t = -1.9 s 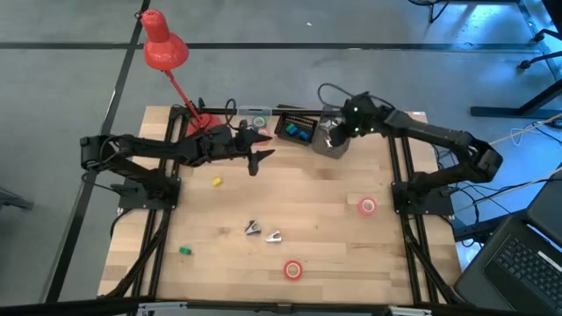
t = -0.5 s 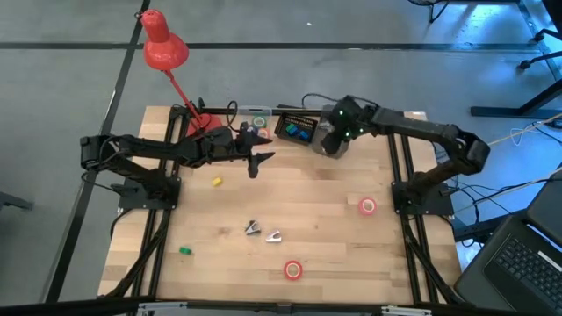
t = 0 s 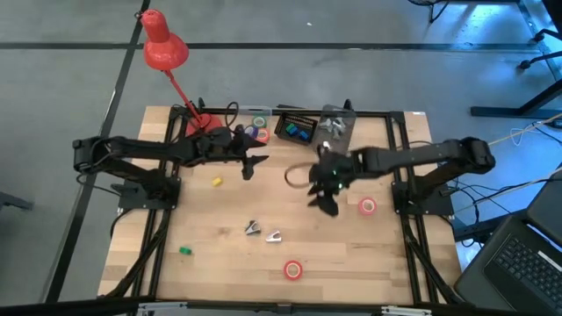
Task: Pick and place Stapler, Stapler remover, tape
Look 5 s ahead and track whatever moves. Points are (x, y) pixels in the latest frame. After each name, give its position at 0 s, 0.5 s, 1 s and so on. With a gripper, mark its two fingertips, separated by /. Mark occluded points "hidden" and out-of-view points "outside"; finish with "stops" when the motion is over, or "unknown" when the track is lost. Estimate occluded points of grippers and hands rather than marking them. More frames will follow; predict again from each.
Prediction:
robot's left gripper: (266, 146)/(269, 156) (240, 164)/(244, 174) (218, 166)/(223, 176) (214, 174)/(219, 183) (215, 175)/(220, 184) (218, 175)/(222, 184) stops
robot's right gripper: (308, 204)/(309, 194) (307, 228)/(305, 216) (305, 226)/(303, 214) (305, 225)/(303, 213) (306, 224)/(304, 212) (306, 236)/(307, 225) (299, 238)/(300, 228) (298, 239)/(299, 228) (301, 228)/(303, 217) (302, 227)/(304, 216) (301, 220)/(302, 217)

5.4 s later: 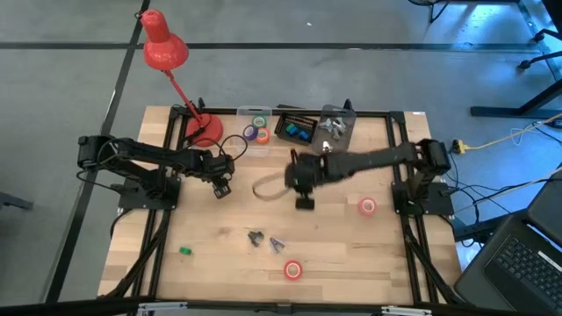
robot's left gripper: (220, 172)/(224, 181) (226, 170)/(231, 179) (232, 168)/(237, 178) (232, 168)/(237, 178) (247, 182)/(249, 191) (253, 210)/(250, 221) (262, 221)/(258, 231) (260, 224)/(255, 234) (260, 226)/(256, 234) (258, 233)/(257, 235) (262, 228)/(262, 228)
robot's right gripper: (296, 188)/(297, 185) (292, 127)/(292, 125) (298, 125)/(299, 123) (297, 126)/(302, 117) (287, 152)/(288, 141) (288, 208)/(285, 196) (289, 216)/(286, 205) stops

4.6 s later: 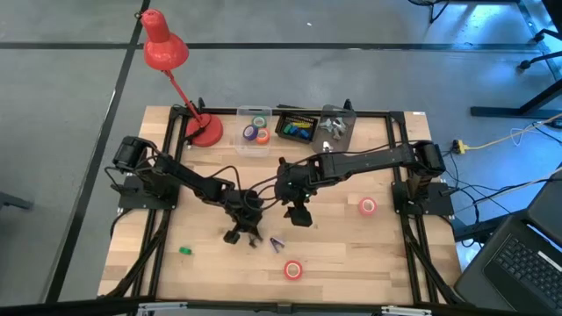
black and silver staple remover: (254, 239) (258, 239) (258, 239) (258, 239) (260, 238) (262, 238) (268, 232) (285, 204) (298, 183) (308, 176) (309, 174)
robot's left gripper: (258, 235)/(257, 235) (262, 227)/(262, 227) (264, 225)/(262, 230) (265, 226)/(261, 233) (267, 230)/(263, 237) (267, 231)/(263, 238) (271, 227)/(271, 227) (288, 195)/(288, 195) (300, 177)/(300, 177) (310, 167)/(310, 167) (310, 166)/(310, 166)
robot's right gripper: (285, 217)/(283, 206) (291, 218)/(289, 206) (291, 217)/(289, 205) (290, 217)/(288, 205) (289, 217)/(287, 205) (296, 201)/(295, 187) (322, 205)/(321, 194) (325, 210)/(322, 200) (319, 198)/(320, 187) (313, 190)/(315, 177) (313, 182)/(315, 176)

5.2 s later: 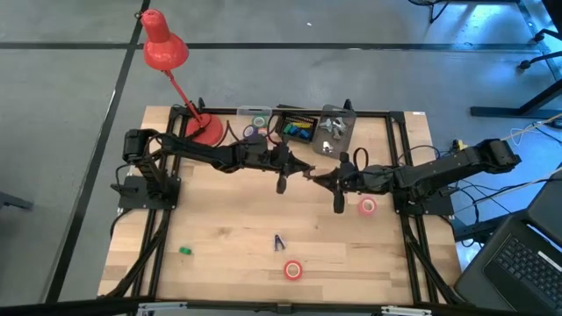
black and silver staple remover: (308, 174) (316, 164) (323, 154) (328, 147) stops
robot's left gripper: (310, 167)/(310, 167) (302, 153)/(303, 160) (263, 139)/(266, 148) (255, 151)/(257, 160) stops
robot's right gripper: (314, 180)/(314, 179) (319, 173)/(319, 173) (331, 154)/(331, 154) (339, 135)/(339, 135) (331, 134)/(331, 134) (330, 130)/(334, 125) (351, 169)/(353, 166) (368, 192)/(371, 190) (370, 203)/(373, 200) (371, 205)/(374, 201) (346, 194)/(346, 193)

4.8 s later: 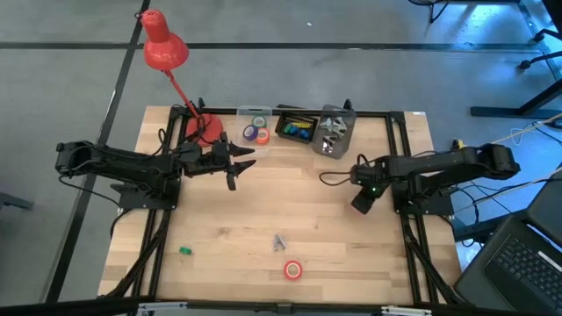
pink tape roll: hidden (310, 171) (294, 164) (289, 160) (286, 160) (285, 160) (270, 134) (261, 118) hidden hidden hidden
robot's left gripper: (255, 151)/(257, 160) (258, 154)/(260, 162) (285, 167)/(283, 177) (287, 161)/(286, 170) (289, 160)/(287, 170) (288, 166)/(288, 168) (278, 152)/(279, 154) (254, 119)/(255, 120) (257, 139)/(256, 141) (252, 144)/(251, 146) (258, 139)/(253, 145)
robot's right gripper: (363, 201)/(364, 200) (313, 168)/(313, 167) (289, 155)/(290, 153) (288, 152)/(289, 150) (286, 154)/(286, 152) (286, 154)/(286, 152) (315, 158)/(321, 143) (331, 155)/(340, 141) stops

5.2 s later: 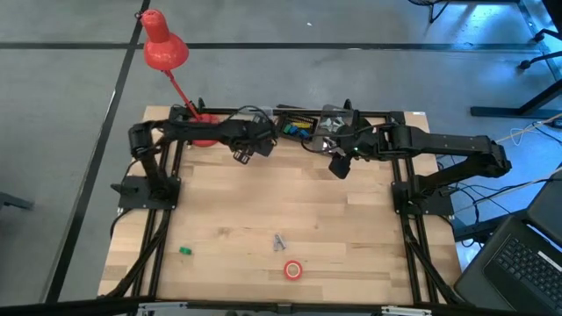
small green stapler: (185, 251) (185, 251) (185, 251) (185, 251) (185, 251) (185, 251) hidden (266, 155) (277, 127) hidden hidden
robot's left gripper: (258, 133)/(252, 143) (252, 134)/(252, 146) (222, 199)/(222, 207) (199, 235)/(200, 244) (180, 243)/(179, 254) (187, 242)/(184, 253) (211, 232)/(211, 235) (258, 169)/(259, 172) (275, 124)/(276, 127) (294, 118)/(295, 121) (299, 124)/(299, 127)

